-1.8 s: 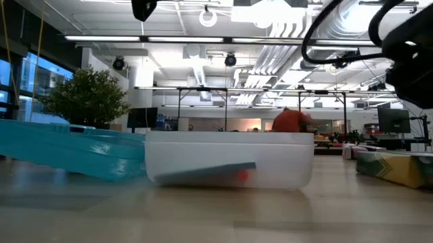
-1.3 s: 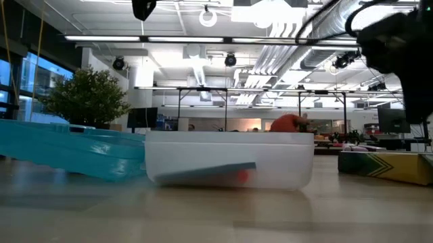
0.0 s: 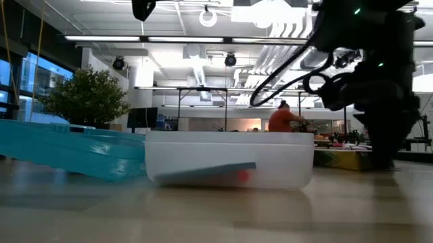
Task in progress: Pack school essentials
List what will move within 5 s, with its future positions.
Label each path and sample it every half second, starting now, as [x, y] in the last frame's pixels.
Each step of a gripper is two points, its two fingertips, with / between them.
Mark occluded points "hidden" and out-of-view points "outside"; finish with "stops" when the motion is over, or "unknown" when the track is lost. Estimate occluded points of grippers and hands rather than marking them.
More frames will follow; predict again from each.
yellow and green Crayola marker box: [342, 159] [333, 158] [326, 157] [326, 157] [326, 157] [325, 157] [323, 157] [321, 157] [319, 154] [308, 135] [318, 136]
robot's left gripper: outside [208, 38]/[213, 28] [238, 88]/[238, 87] [272, 119]/[272, 119] [276, 125]/[276, 125] [288, 119]/[288, 119] [285, 131]/[285, 131] [284, 148]/[284, 148] [295, 152]/[295, 152] [296, 153]/[296, 153] [306, 148]/[306, 148]
robot's right gripper: [380, 168]/[380, 168] [334, 129]/[334, 129] [357, 102]/[357, 102] [355, 147]/[355, 147] [361, 158]/[361, 158] [355, 159]/[355, 159] [354, 159]/[354, 159] [348, 155]/[348, 155] [348, 155]/[348, 155] [323, 118]/[323, 118] [314, 111]/[314, 111]

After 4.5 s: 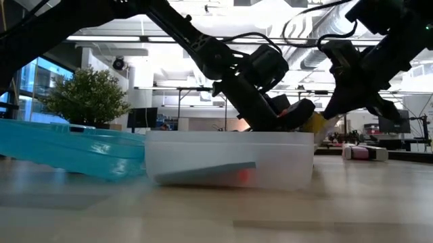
yellow and green Crayola marker box: [308, 135] [318, 136] [319, 136] [317, 136] [323, 135] [312, 154] [309, 159] [309, 159] [309, 159] [310, 159] [308, 151]
robot's left gripper: [296, 153]/[296, 153] [306, 148]/[306, 148] [293, 150]/[293, 150] [284, 126]/[284, 126] [300, 114]/[300, 114] [299, 116]/[299, 116] [269, 88]/[269, 88] outside outside stops
robot's right gripper: [323, 118]/[323, 118] [314, 111]/[314, 111] [311, 110]/[311, 110] [307, 96]/[307, 96] [311, 81]/[311, 81] [325, 79]/[327, 85] [331, 63]/[335, 84] [283, 92]/[294, 104] [251, 131]/[263, 134] [255, 142]/[264, 144] [271, 143]/[271, 143]

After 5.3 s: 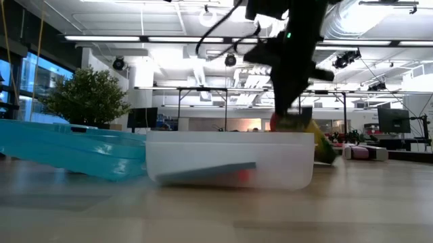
yellow and green Crayola marker box: [304, 139] [279, 90] [254, 41] [237, 6] [253, 30] [260, 92] [263, 121] [269, 134] [274, 140] [277, 144] [277, 144]
translucent pencil case with teal lid: [163, 155] [163, 155] [163, 155] [163, 155] [163, 155] [163, 155] [169, 155] [188, 155] [195, 155] stops
robot's left gripper: outside outside outside outside outside outside outside outside outside outside [114, 72]/[114, 72]
robot's right gripper: [279, 115]/[279, 115] [263, 40]/[263, 40] outside outside outside [247, 50]/[247, 50] [253, 78]/[253, 78] [250, 98]/[250, 98] [248, 113]/[248, 114] [253, 71]/[256, 81] [301, 80]/[306, 91]

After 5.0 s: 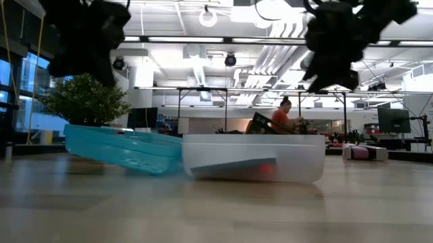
yellow and green Crayola marker box: [277, 144] [283, 145] [291, 147] [310, 148] [277, 138] [264, 146] [264, 146] [264, 146] [267, 146] [274, 146] [281, 146]
translucent pencil case with teal lid: [198, 155] [204, 154] [215, 153] [240, 146] [232, 118] [243, 138] [244, 140] [244, 140] [247, 144] [256, 145] [265, 145]
robot's left gripper: [114, 72]/[114, 72] [98, 127]/[98, 127] [116, 134]/[116, 134] [138, 104]/[138, 104] [195, 40]/[195, 40] [205, 75]/[205, 75] [219, 86]/[219, 86] [222, 89]/[222, 89] [223, 87]/[223, 87] [230, 71]/[230, 71] outside
robot's right gripper: [301, 80]/[306, 91] [349, 127]/[349, 127] [335, 163]/[335, 163] [325, 158]/[325, 158] [311, 146]/[311, 146] [297, 141]/[297, 141] [329, 136]/[329, 136] [284, 95]/[284, 95] [258, 119]/[258, 119] [267, 125]/[267, 125] [276, 51]/[276, 51]

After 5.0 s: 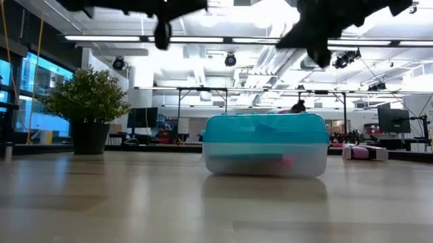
yellow and green Crayola marker box: [281, 146] [281, 146] [281, 146] [281, 146] [277, 146] [267, 146] stops
translucent pencil case with teal lid: [265, 145] [265, 145] [265, 145] [265, 145] [261, 145] [254, 144] stops
robot's right gripper: [276, 51]/[276, 51] outside outside [324, 80]/[324, 80] [301, 142]/[301, 142] [276, 135]/[276, 135] [283, 28]/[283, 28] outside outside outside outside

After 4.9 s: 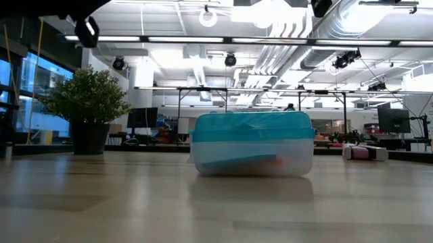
robot's left gripper: outside [105, 5]/[105, 5] [107, 38]/[107, 38] stops
robot's right gripper: outside outside outside outside outside [340, 59]/[340, 59] [340, 70]/[340, 70] stops

